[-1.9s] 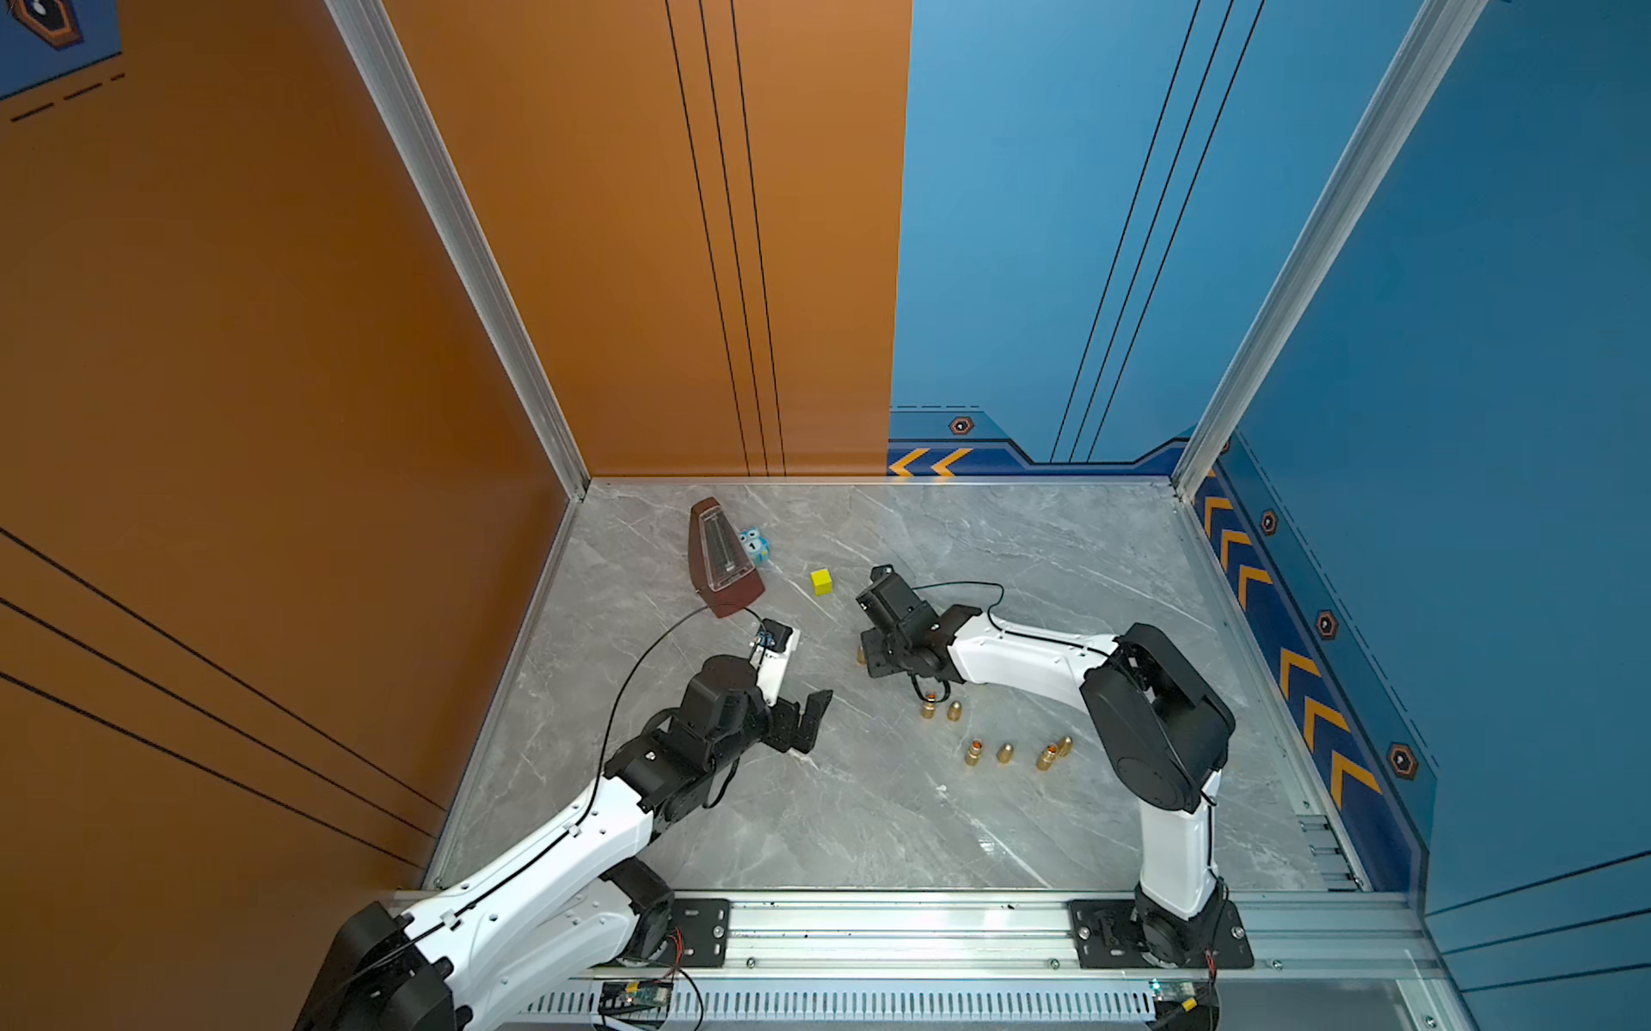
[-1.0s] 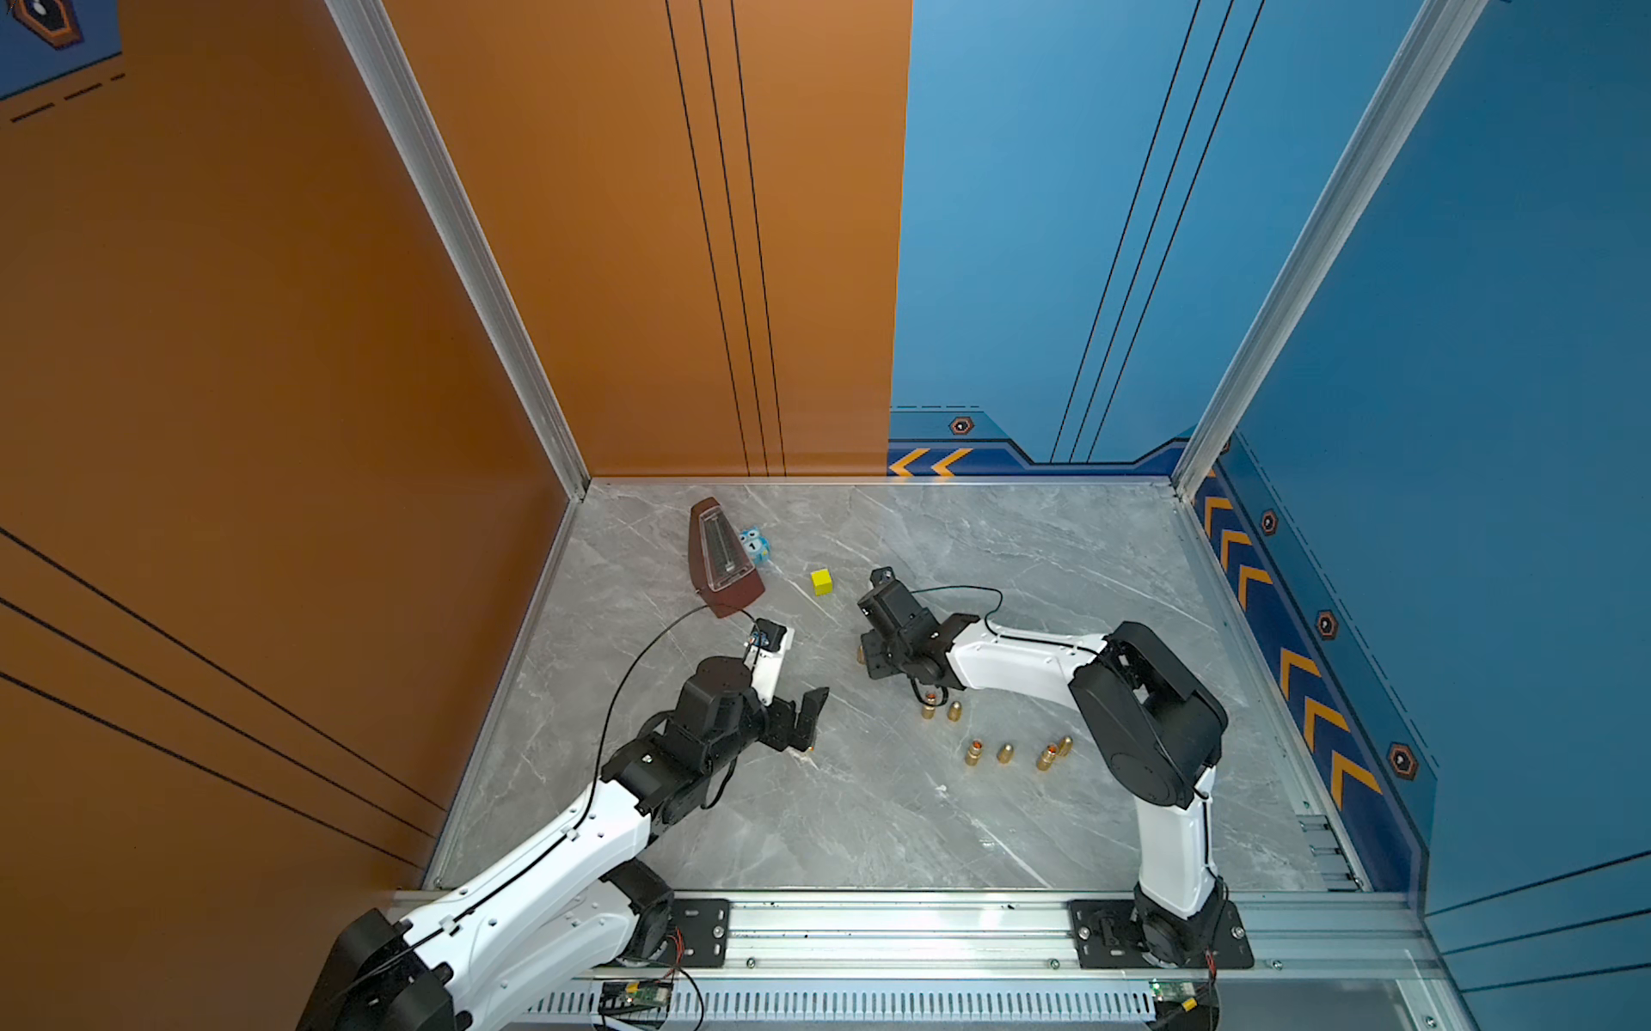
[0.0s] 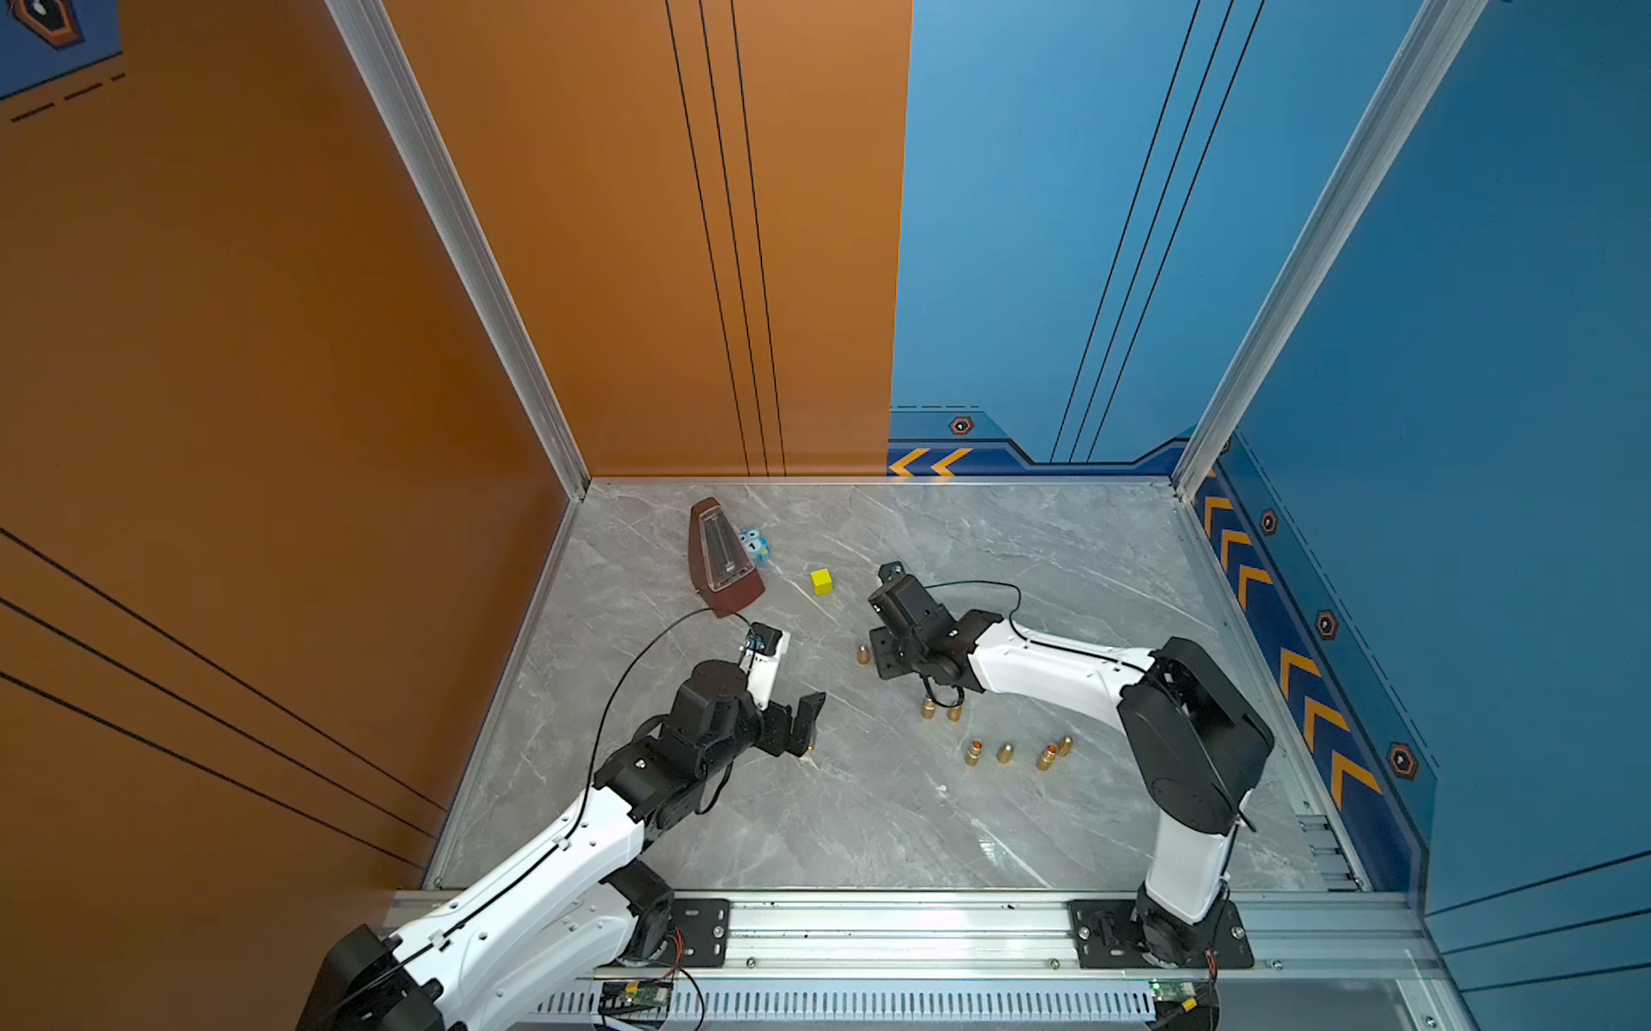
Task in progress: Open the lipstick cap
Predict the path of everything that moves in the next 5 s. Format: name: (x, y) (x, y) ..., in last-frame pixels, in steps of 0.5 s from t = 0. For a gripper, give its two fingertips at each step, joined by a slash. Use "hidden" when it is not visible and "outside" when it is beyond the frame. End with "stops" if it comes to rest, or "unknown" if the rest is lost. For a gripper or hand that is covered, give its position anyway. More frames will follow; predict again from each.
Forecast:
square gold lipstick base with red tip: hidden (805, 740) (805, 740) hidden hidden hidden hidden hidden hidden (854, 706) (854, 708)
square gold lipstick cap: hidden (805, 724) (805, 724) hidden hidden hidden hidden hidden hidden (859, 693) hidden
robot's left gripper: (763, 670)/(822, 697) (743, 676)/(806, 695) (717, 688)/(781, 696) (707, 692)/(772, 696) (701, 693)/(766, 696) (699, 693)/(764, 695) (700, 693)/(765, 695) (700, 693)/(765, 695) (708, 695)/(771, 699) (796, 700)/(846, 736) (842, 700)/(864, 723)
robot's right gripper: (877, 646)/(904, 639) (846, 677)/(882, 660) (814, 753)/(849, 725) (798, 741)/(830, 716) (802, 732)/(824, 715) (799, 718)/(818, 703) (803, 716)/(821, 702) (809, 719)/(821, 710) (821, 702)/(834, 695) (855, 685)/(869, 681) (849, 701)/(861, 698)

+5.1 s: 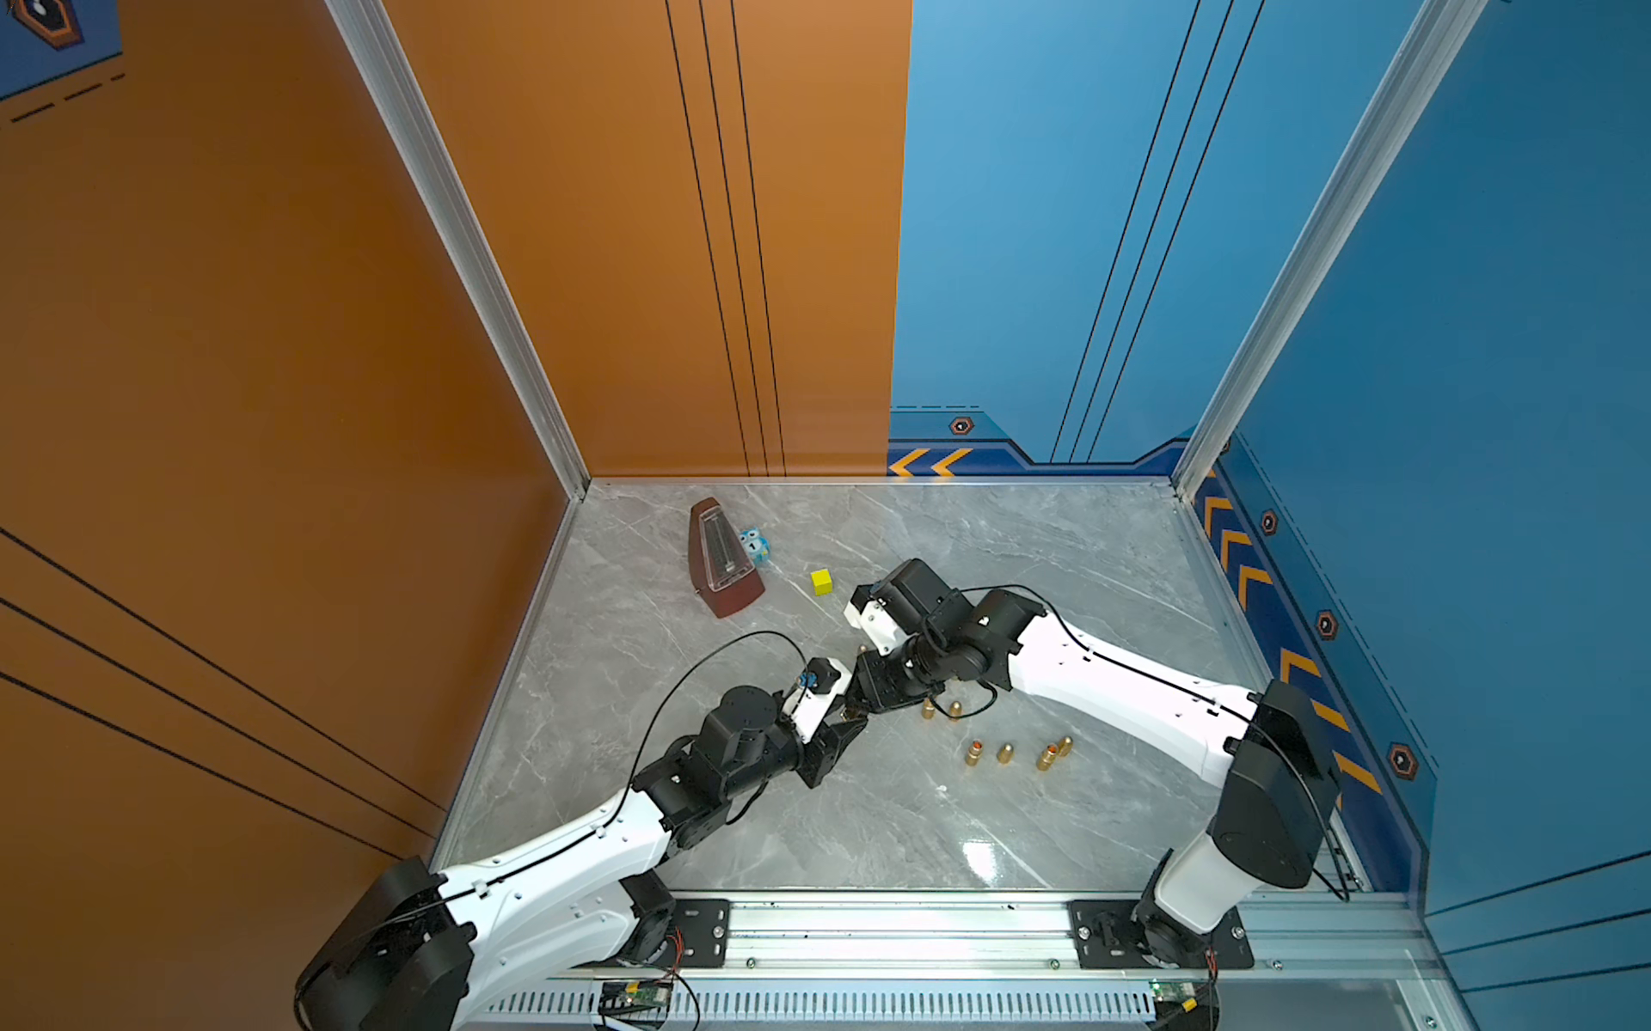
square gold lipstick base with red tip: (854, 709) (854, 706) (851, 704) (851, 702) (850, 696) (842, 697) (823, 690) (815, 688) (815, 688) (821, 694) (838, 706)
square gold lipstick cap: hidden hidden hidden hidden (869, 680) (887, 668) hidden hidden hidden (893, 750) (893, 750)
robot's left gripper: (846, 701)/(866, 723) (857, 712)/(867, 724) (852, 706)/(863, 718) (851, 708)/(861, 720) (851, 695)/(861, 707) (833, 704)/(844, 716) (812, 701)/(824, 711) (806, 700)/(818, 710) (806, 700)/(818, 710) (813, 707)/(825, 717) (831, 719)/(842, 729)
robot's right gripper: (848, 702)/(860, 699) (845, 706)/(858, 703) (849, 695)/(871, 689) (854, 697)/(867, 693) (859, 684)/(871, 680) (894, 683)/(907, 679) (892, 756)/(906, 750) (885, 757)/(899, 751) (880, 764)/(906, 752) (885, 708)/(923, 695) (858, 687)/(896, 676)

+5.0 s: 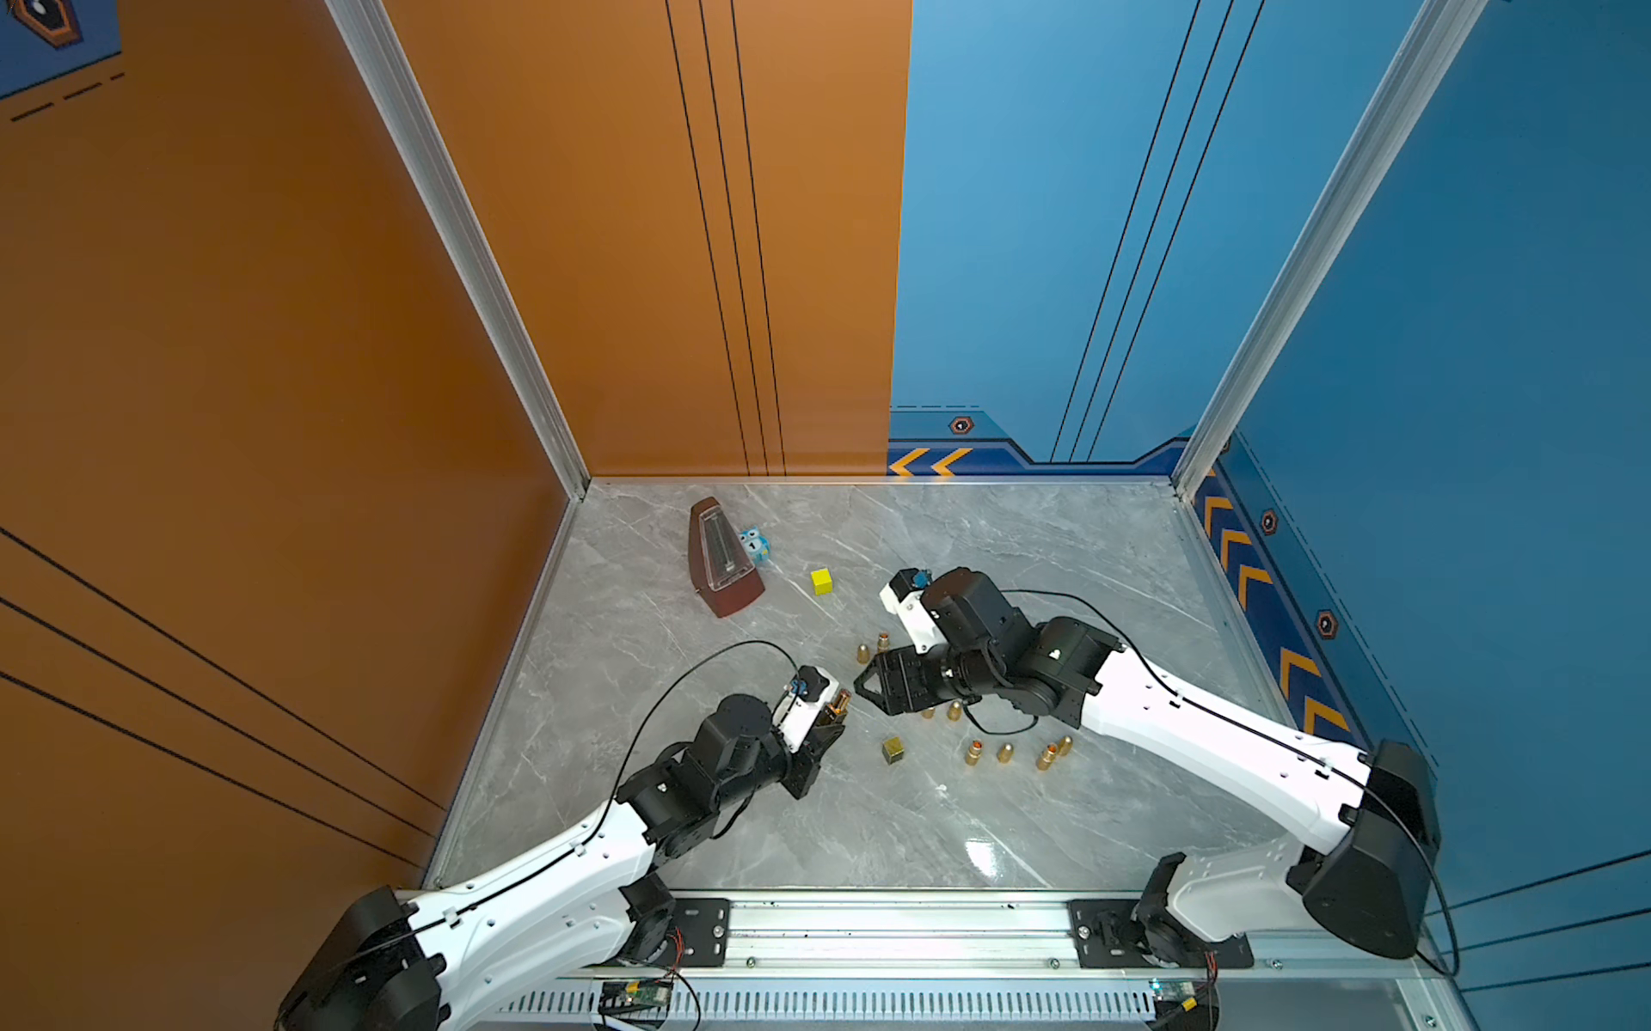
robot's left gripper: (831, 719)/(842, 729) (836, 718)/(847, 729) (839, 714)/(849, 726) (839, 713)/(849, 724) (839, 708)/(850, 719) (788, 689)/(841, 729) (740, 691)/(800, 714) (735, 692)/(796, 710) (733, 691)/(795, 708) (699, 667)/(766, 670) (609, 653)/(674, 630)
robot's right gripper: (858, 687)/(896, 676) (838, 695)/(875, 686) (831, 716)/(856, 711) (830, 713)/(843, 710) (832, 708)/(845, 705) (855, 690)/(869, 687) (847, 717)/(860, 711) (842, 719)/(855, 713) (835, 733)/(859, 719) (842, 678)/(901, 652) (1079, 585)/(1152, 597)

